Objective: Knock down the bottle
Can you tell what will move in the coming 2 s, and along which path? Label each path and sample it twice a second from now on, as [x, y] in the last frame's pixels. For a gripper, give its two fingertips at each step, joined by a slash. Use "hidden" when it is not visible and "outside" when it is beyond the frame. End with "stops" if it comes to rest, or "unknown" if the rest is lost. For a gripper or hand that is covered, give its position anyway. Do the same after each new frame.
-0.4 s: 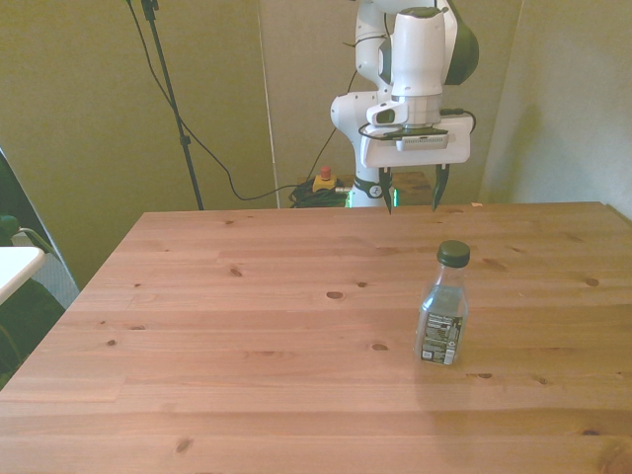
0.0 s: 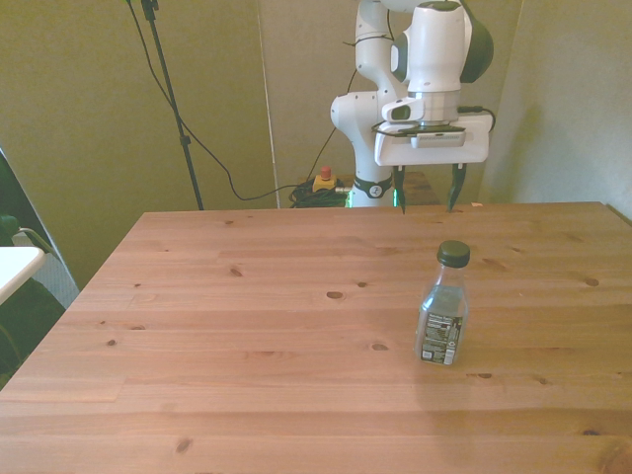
white robot gripper with black fingers: [404, 214]/[450, 212] [423, 232]/[477, 234] [431, 243]/[469, 245] [440, 255]/[462, 256] [445, 262]/[457, 263]

